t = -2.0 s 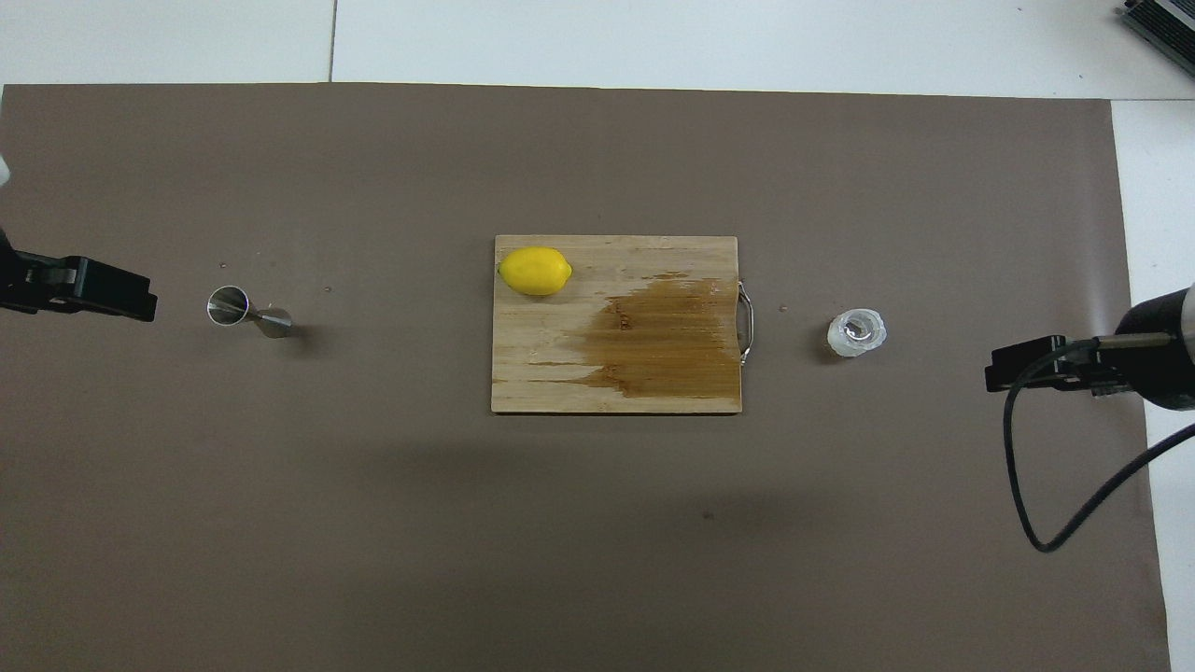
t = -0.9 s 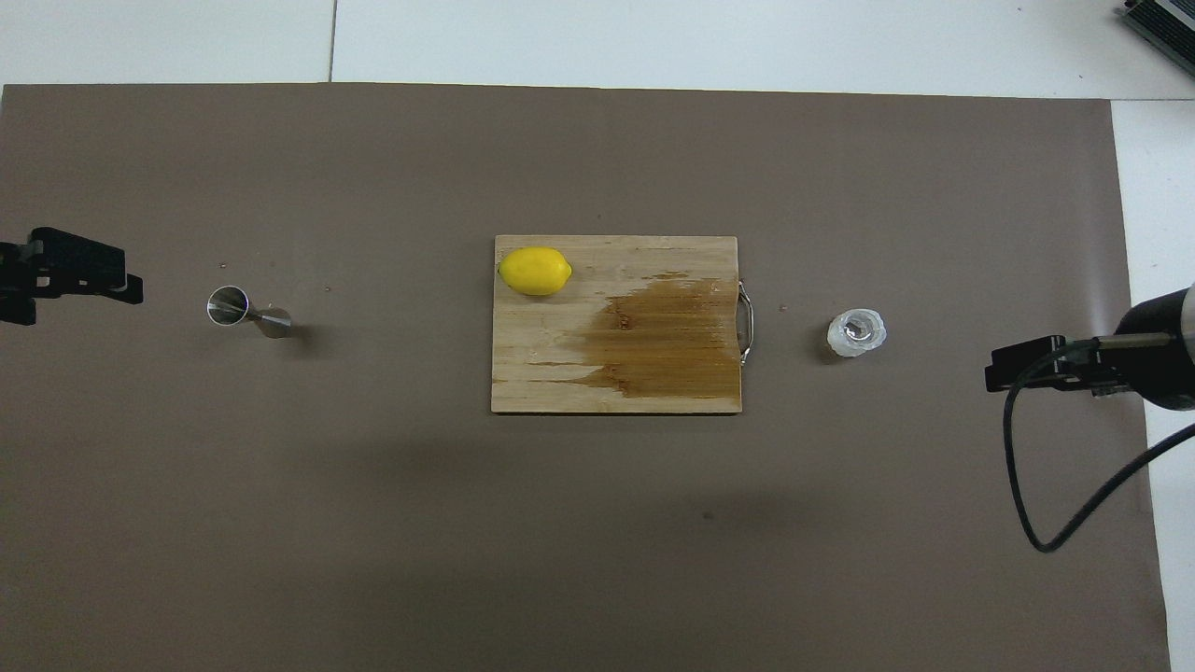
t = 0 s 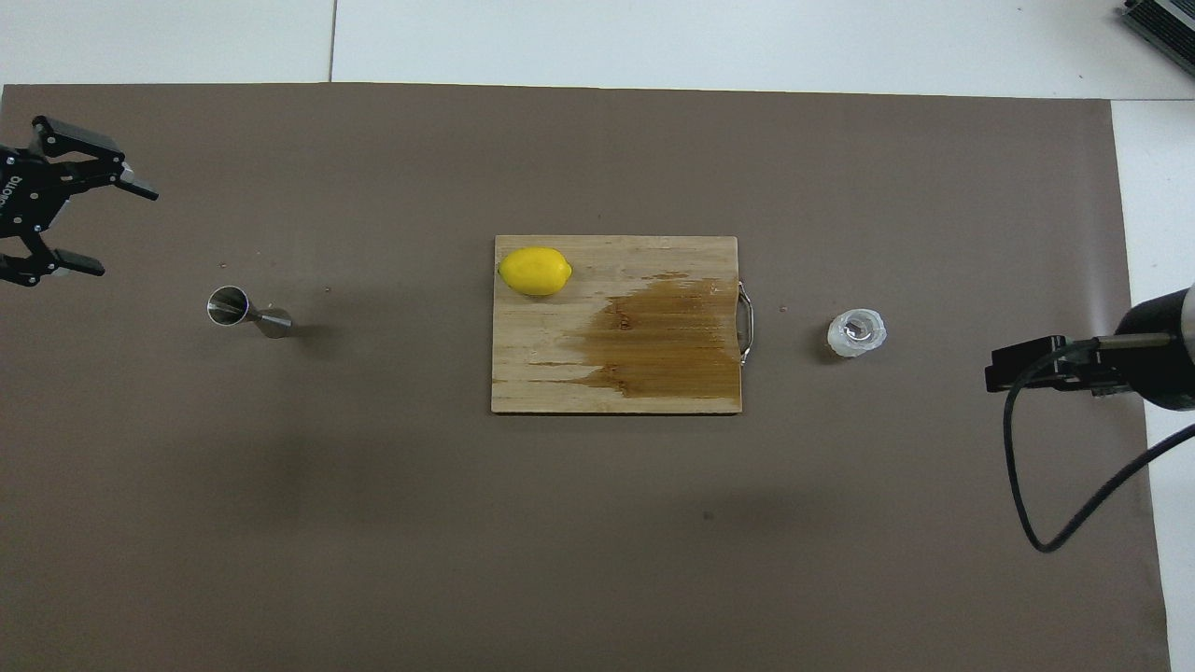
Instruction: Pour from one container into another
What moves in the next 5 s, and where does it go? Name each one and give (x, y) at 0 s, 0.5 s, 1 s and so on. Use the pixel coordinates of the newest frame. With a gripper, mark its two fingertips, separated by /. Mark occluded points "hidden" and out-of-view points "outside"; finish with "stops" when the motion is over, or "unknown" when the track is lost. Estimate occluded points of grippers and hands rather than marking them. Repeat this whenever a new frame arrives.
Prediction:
robot's left gripper: (145, 194)/(95, 264) (124, 166)/(106, 244) (136, 185)/(133, 256) (166, 232)/(171, 296) (194, 274)/(199, 337) (218, 287)/(228, 348) (235, 283)/(249, 344) (243, 285)/(260, 346) (241, 289)/(262, 349) (254, 298)/(265, 326) (255, 297)/(261, 312)

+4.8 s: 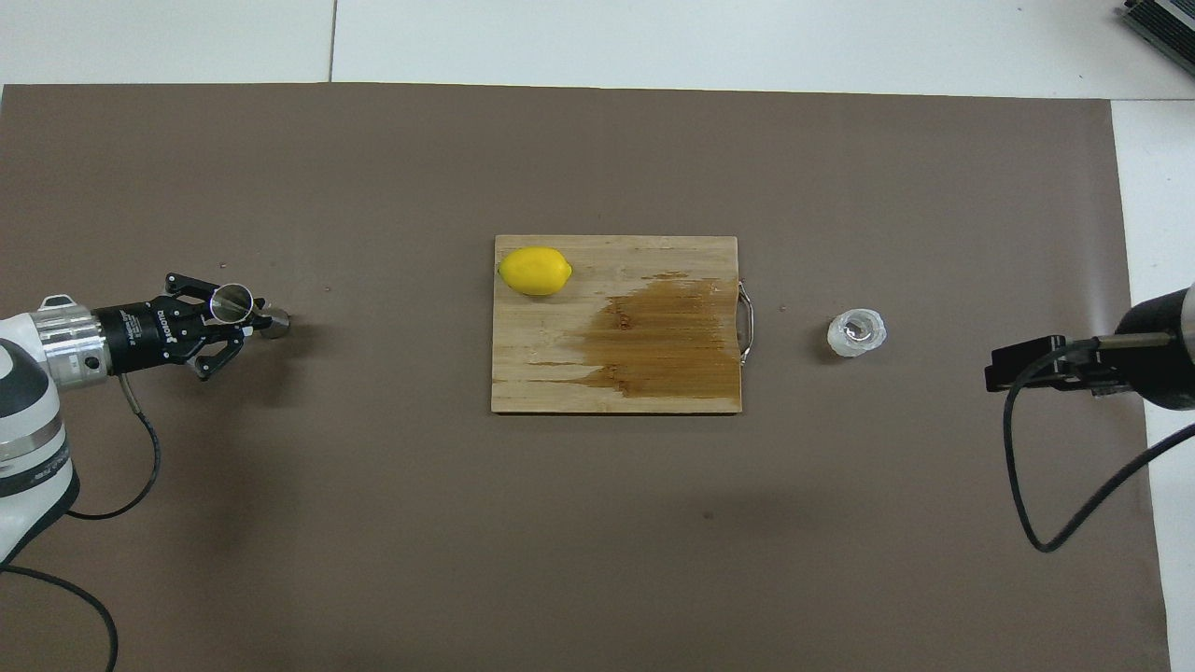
steel jigger: (248, 310) (243, 292) (334, 248) (435, 217) (528, 230) (588, 261) (624, 278) (632, 286) (628, 294) stops
robot's left gripper: (257, 302)/(263, 316) (253, 283)/(260, 298) (327, 244)/(336, 258) (435, 206)/(447, 218) (529, 224)/(543, 236) (583, 257)/(597, 267) (617, 271)/(631, 281) (620, 282)/(633, 292) (609, 277)/(640, 299) (596, 263)/(652, 303) (593, 234)/(654, 278)
robot's right gripper: (1094, 383)/(995, 379) (1094, 383)/(995, 379) (1094, 383)/(995, 379) (1094, 383)/(995, 379) (1094, 383)/(995, 379) (1094, 383)/(995, 379) (1094, 383)/(995, 379) (1094, 383)/(995, 379) (1094, 383)/(995, 379) (1093, 389)/(993, 386) (1100, 375)/(1009, 403)

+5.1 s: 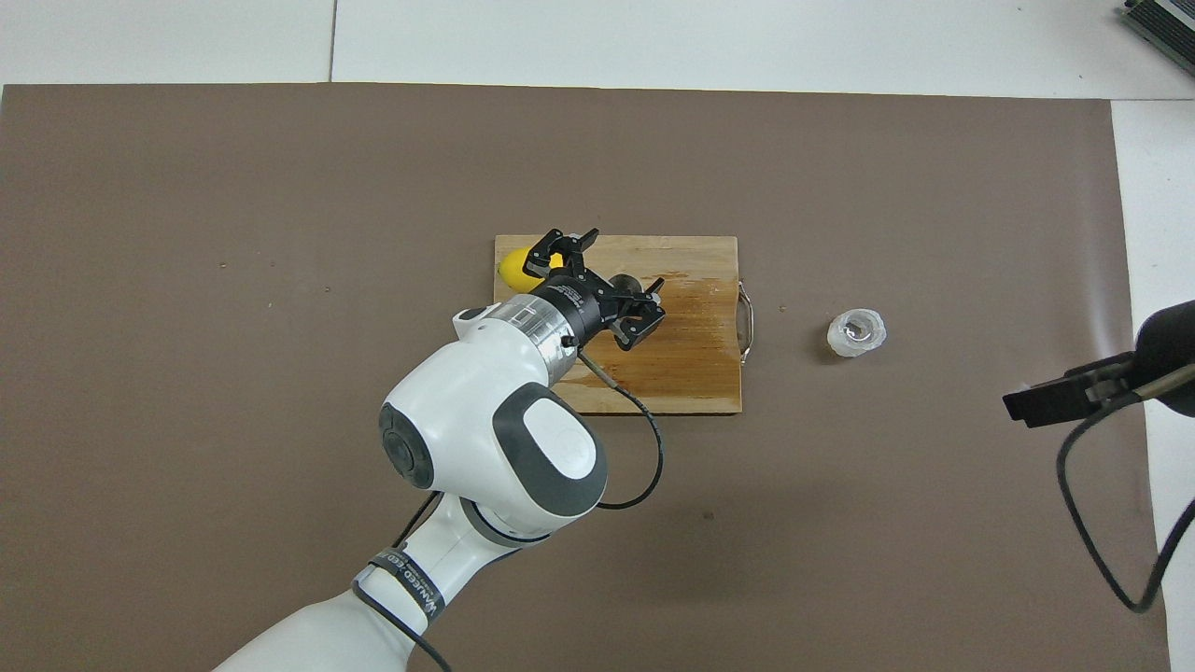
small clear glass: (855, 332) (855, 332) (855, 332) (855, 332) (855, 332) (855, 332) (848, 327) (816, 300) (774, 276) (709, 270) (668, 284)
robot's left gripper: (593, 231)/(654, 276) (562, 189)/(610, 252) (485, 186)/(497, 270) (427, 174)/(396, 254) (337, 190)/(264, 239) (262, 261)/(168, 279) (192, 286)/(89, 291) (173, 279)/(68, 281) (178, 289)/(75, 290) stops
robot's right gripper: (1105, 373)/(1016, 405) (1119, 331)/(1068, 403) (1036, 312)/(1023, 388) (948, 298)/(941, 367) (895, 314)/(885, 379) (860, 308)/(850, 371) (842, 308)/(833, 361) (821, 289)/(814, 323) (763, 255)/(754, 291) (697, 254)/(687, 293) (674, 267)/(663, 306)

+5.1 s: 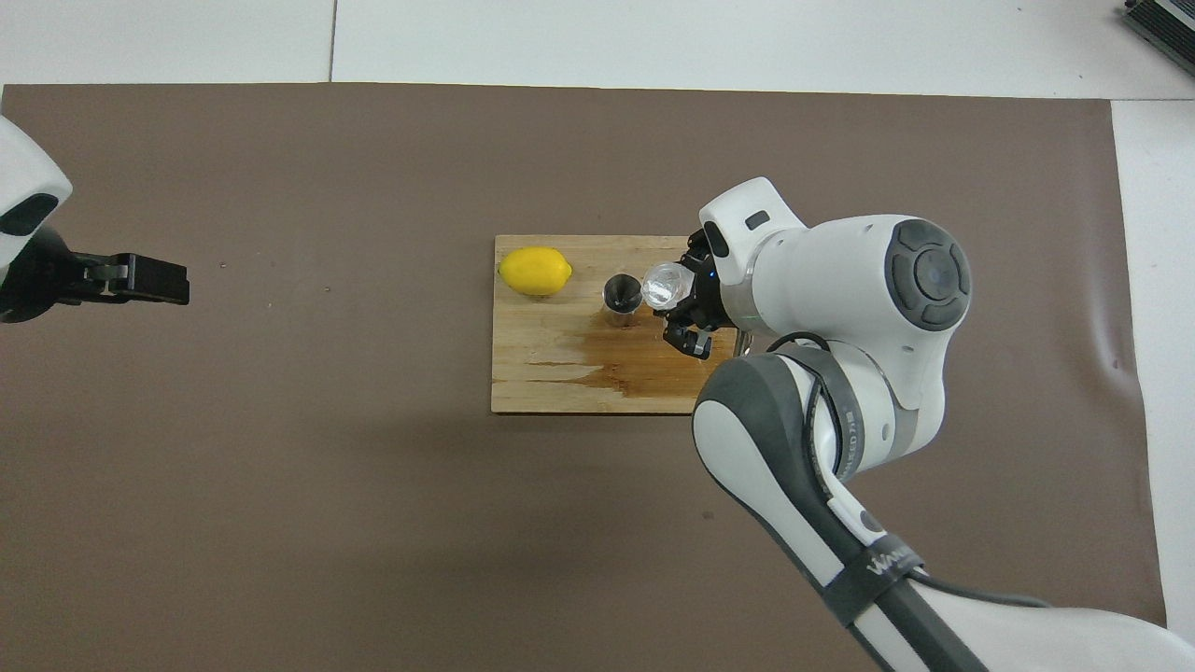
small clear glass: (667, 286) (658, 284) (655, 284) (651, 279) (647, 274) (685, 245) (752, 234) (812, 250) (840, 286) (849, 310) (848, 312)
robot's right gripper: (673, 269)/(663, 308) (674, 263)/(663, 302) (670, 262)/(660, 302) (667, 260)/(656, 299) (656, 257)/(642, 296) (685, 227)/(672, 266) (746, 215)/(734, 254) (804, 230)/(796, 269) (830, 270)/(825, 306) (832, 290)/(829, 324) (851, 274)/(846, 335)

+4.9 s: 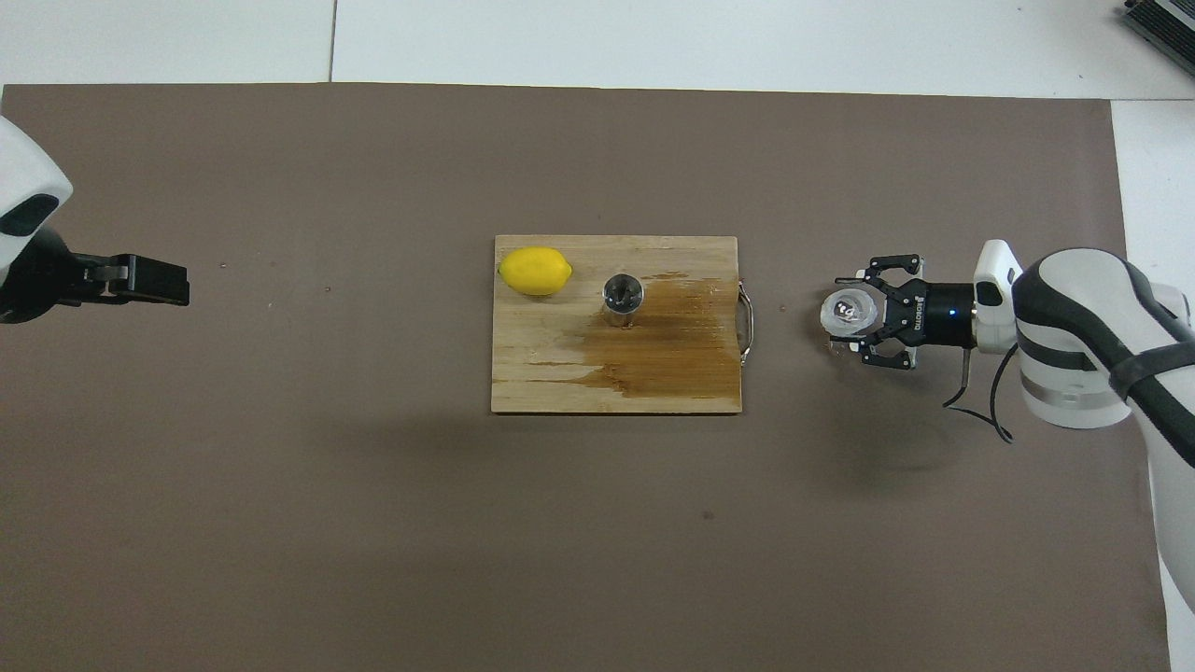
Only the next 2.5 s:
robot's right gripper: (838, 282)/(834, 333) (911, 277)/(910, 346) (930, 298)/(917, 361) (954, 309)/(915, 361) (932, 352)/(863, 380) (1026, 358)/(931, 356)

